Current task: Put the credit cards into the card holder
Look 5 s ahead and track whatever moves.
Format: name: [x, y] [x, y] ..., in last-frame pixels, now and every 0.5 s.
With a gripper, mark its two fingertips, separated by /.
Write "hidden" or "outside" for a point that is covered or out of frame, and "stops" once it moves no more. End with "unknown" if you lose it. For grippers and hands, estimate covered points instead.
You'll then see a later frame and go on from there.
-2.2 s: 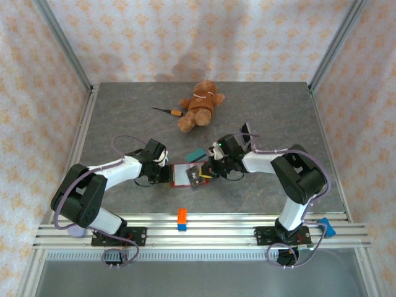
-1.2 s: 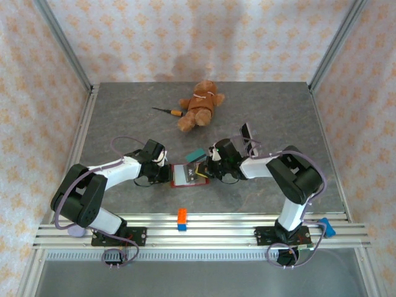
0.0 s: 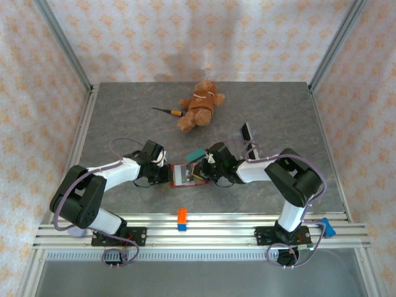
black credit card with stripe: [251, 153] [251, 153] [251, 153] [251, 153] [251, 153] [251, 153] [251, 153] [252, 154] [254, 154] [257, 154] [259, 153]
robot's left gripper: [171, 179]/[172, 179] [171, 179]/[172, 179] [172, 179]/[172, 179] [171, 179]/[172, 179] [169, 163]/[175, 162] [180, 159]/[190, 160] [176, 163]/[187, 164] [174, 164]/[186, 166] [172, 166]/[184, 167] stops
robot's right gripper: [193, 173]/[194, 173] [187, 175]/[189, 175] [188, 174]/[191, 175] [190, 176]/[195, 176] [220, 140]/[232, 139] [260, 138]/[275, 142] [250, 155]/[273, 155] [252, 155]/[275, 152] [255, 154]/[277, 150] [260, 152]/[273, 149] [264, 150]/[269, 149]

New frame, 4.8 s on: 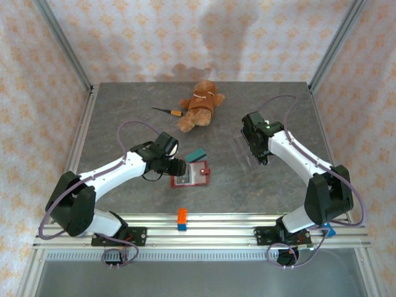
black credit card with stripe: [259, 153] [260, 153] [256, 147] [238, 130] [221, 114] [210, 117] [208, 122] [202, 134] [183, 165] [184, 170] [185, 171]
robot's left gripper: [171, 169]/[183, 170] [171, 169]/[183, 170] [172, 167]/[183, 168] [188, 146]/[203, 145] [207, 124]/[210, 120] [207, 124]/[208, 121] [206, 124]/[206, 124] [200, 136]/[200, 136] [182, 165]/[182, 165] [183, 170]/[183, 170] [185, 171]/[185, 171]
robot's right gripper: [262, 150]/[271, 149] [263, 150]/[265, 149] [258, 148]/[258, 148] [246, 130]/[246, 130] [227, 118]/[227, 118] [214, 121]/[214, 121] [216, 126]/[216, 126] [215, 131]/[227, 135] [213, 159]/[231, 161] [201, 174]/[219, 173] [206, 172]/[213, 172]

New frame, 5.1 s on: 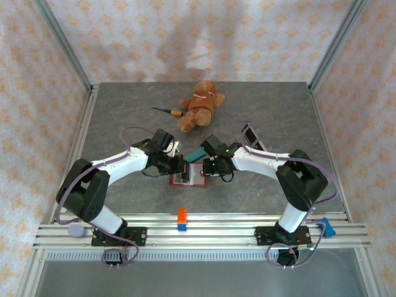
black credit card with stripe: [185, 171] [187, 172] [187, 173] [189, 174] [190, 174] [190, 174] [190, 174] [190, 173] [192, 174] stops
robot's left gripper: [184, 171]/[184, 171] [186, 172]/[186, 172] [185, 173]/[185, 173] [188, 173]/[189, 173] [187, 174]/[190, 173] [183, 173]/[188, 172] [187, 173]/[190, 172] [187, 172]/[188, 172] [190, 173]/[190, 173] stops

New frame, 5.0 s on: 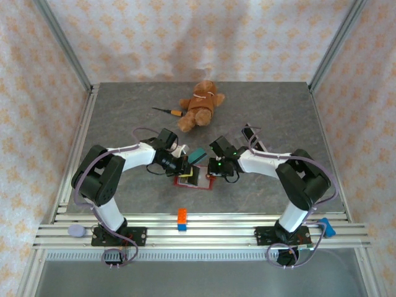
robot's left gripper: [191, 174]/[192, 174] [190, 175]/[190, 175] [185, 175]/[190, 174] [183, 175]/[189, 174] [183, 174]/[190, 174] [181, 173]/[187, 173] [185, 175]/[188, 175] [188, 176]/[188, 176] [185, 175]/[190, 174] [177, 177]/[178, 177] [177, 177]/[178, 177]
robot's right gripper: [210, 172]/[214, 172] [210, 171]/[212, 171] [207, 171]/[209, 171] [207, 171]/[208, 171] [207, 171]/[208, 171] [207, 171]/[208, 171] [207, 171]/[208, 171] [207, 171]/[208, 171] [205, 171]/[215, 172] [188, 174]/[209, 172] [188, 179]/[209, 176]

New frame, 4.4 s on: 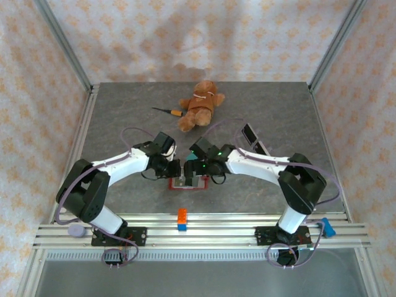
robot's left gripper: [178, 175]/[180, 175] [177, 177]/[177, 177] [178, 176]/[178, 176] [178, 176]/[178, 176] [178, 176]/[178, 176] [178, 176]/[178, 176] [177, 176]/[178, 176] [177, 176]/[178, 176] [177, 176]/[177, 176] [172, 176]/[177, 175] [169, 175]/[174, 174]
robot's right gripper: [190, 172]/[211, 171] [188, 179]/[209, 176] [195, 178]/[215, 173] [192, 176]/[212, 172] [190, 176]/[210, 172] [192, 176]/[210, 172] [192, 174]/[211, 170] [193, 173]/[211, 169] [195, 173]/[213, 169] [194, 168]/[213, 165] [191, 183]/[208, 184]

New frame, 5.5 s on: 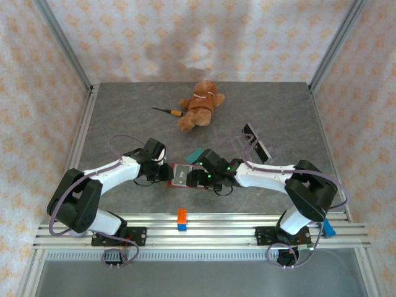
black credit card with stripe: [197, 176] [197, 176] [195, 174] [188, 172] [181, 172] stops
robot's left gripper: [167, 178]/[172, 177] [168, 179]/[170, 178] [170, 178]/[170, 178] [171, 178]/[171, 178] [167, 174]/[168, 174] [158, 160]/[164, 158] [154, 160]/[161, 158] [155, 162]/[162, 160] stops
robot's right gripper: [190, 183]/[206, 185] [190, 182]/[205, 185] [189, 180]/[203, 183] [180, 173]/[191, 176] [178, 173]/[190, 176] [219, 131]/[243, 130] [268, 137]/[285, 145] [267, 146]/[277, 151] [266, 147]/[269, 149] [261, 144]/[263, 146] [254, 140]/[267, 146]

